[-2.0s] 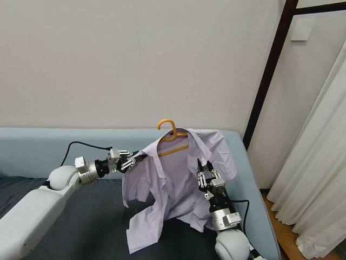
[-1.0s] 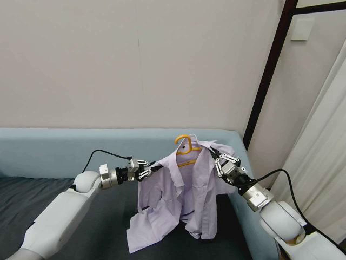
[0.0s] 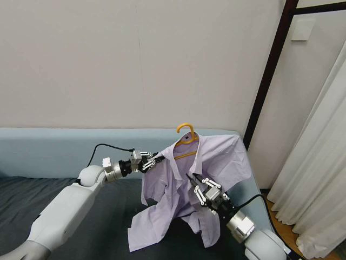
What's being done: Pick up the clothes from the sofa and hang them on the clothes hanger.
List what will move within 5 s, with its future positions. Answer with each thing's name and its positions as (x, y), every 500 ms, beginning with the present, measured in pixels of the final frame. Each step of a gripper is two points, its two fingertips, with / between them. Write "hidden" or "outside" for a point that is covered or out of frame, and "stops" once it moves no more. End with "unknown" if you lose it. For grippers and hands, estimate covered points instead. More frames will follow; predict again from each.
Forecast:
lavender shirt: (190, 185) (182, 180) (171, 193) (177, 207) (182, 211) (182, 212) (188, 201) (201, 188) (216, 169) (220, 165) (218, 170)
orange clothes hanger: (190, 145) (178, 136) (165, 155) (178, 175) (185, 182) (186, 184) (189, 166) (198, 142) (209, 116) (211, 109) (207, 115)
robot's left gripper: (164, 154)/(165, 155) (152, 146)/(152, 147) (139, 158)/(139, 160) (151, 170)/(151, 171) (158, 173)/(158, 175) (159, 173)/(158, 175) (149, 143)/(148, 157) (129, 145)/(132, 169) (150, 164)/(155, 188) (178, 157)/(186, 177) (196, 158)/(199, 175)
robot's right gripper: (190, 174)/(187, 178) (199, 173)/(187, 190) (219, 160)/(208, 184) (221, 177)/(214, 200) (215, 190)/(213, 201) (215, 197)/(214, 198) (218, 187)/(218, 188) (226, 162)/(225, 163) (247, 129)/(246, 131) (239, 131)/(238, 133) (235, 140)/(234, 141)

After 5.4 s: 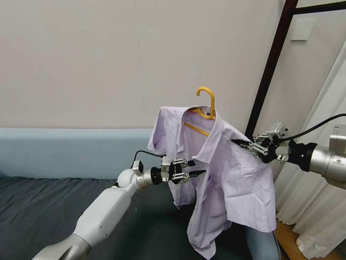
lavender shirt: (217, 175) (215, 170) (213, 165) (218, 167) (233, 164) (249, 161) (257, 158) (258, 151) (260, 137) (264, 123) (271, 106)
orange clothes hanger: (203, 120) (204, 115) (204, 112) (212, 112) (238, 105) (264, 98) (280, 92) (284, 84) (292, 71) (293, 53) (298, 35)
robot's left gripper: (202, 163)/(203, 170) (198, 148)/(198, 149) (200, 150)/(200, 150) (192, 151)/(194, 155) (164, 162)/(172, 177) (152, 163)/(164, 183) (159, 161)/(171, 180) (159, 163)/(171, 181) (158, 161)/(170, 179) (149, 161)/(161, 178) (147, 160)/(159, 177)
robot's right gripper: (236, 138)/(235, 140) (236, 134)/(235, 135) (238, 129)/(237, 130) (244, 128)/(243, 129) (271, 122)/(269, 123) (284, 118)/(282, 118) (301, 114)/(299, 114) (295, 97)/(293, 97) (299, 89)/(297, 89) (296, 65)/(294, 66) (297, 46)/(295, 46)

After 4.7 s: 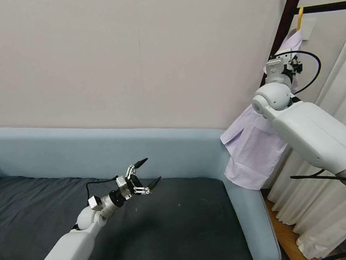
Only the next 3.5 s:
lavender shirt: (267, 115) (273, 100) (274, 100) (271, 103) (270, 102) stops
orange clothes hanger: (293, 43) (301, 30) (300, 31) (295, 37) stops
robot's left gripper: (147, 160)/(159, 177) (146, 160)/(158, 176) (144, 156)/(157, 173) (139, 156)/(152, 172) (131, 150)/(146, 160) (110, 170)/(131, 170) (113, 198)/(139, 196) (114, 197)/(139, 196)
robot's right gripper: (295, 55)/(292, 56) (302, 41)/(300, 42) (301, 39)/(298, 40) (294, 46)/(292, 46) (280, 61)/(266, 60) (267, 130)/(243, 131) (284, 191)/(255, 189) (284, 191)/(254, 189)

